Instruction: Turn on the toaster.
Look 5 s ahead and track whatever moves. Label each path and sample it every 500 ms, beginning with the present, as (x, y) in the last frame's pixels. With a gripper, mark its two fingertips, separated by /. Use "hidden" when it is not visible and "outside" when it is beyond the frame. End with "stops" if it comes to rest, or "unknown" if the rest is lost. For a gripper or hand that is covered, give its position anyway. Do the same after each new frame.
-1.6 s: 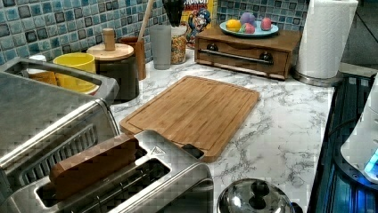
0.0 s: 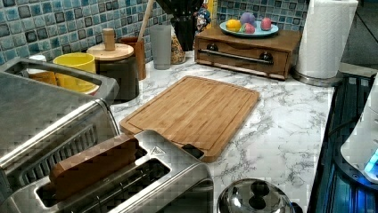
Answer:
brown toy bread slice: (96, 171) (96, 171) (96, 171) (96, 171) (96, 171) (96, 172) (97, 178) (98, 185) (99, 189) (99, 193) (99, 193)
black robot gripper: (185, 51)/(190, 51) (180, 56)/(186, 57) (187, 86)/(192, 86) (192, 113)/(198, 113) (190, 129)/(197, 129) (193, 143)/(199, 145) (190, 154)/(196, 155) (188, 164)/(194, 165) (188, 170)/(194, 171) (188, 175)/(194, 177) (187, 176)/(193, 177)

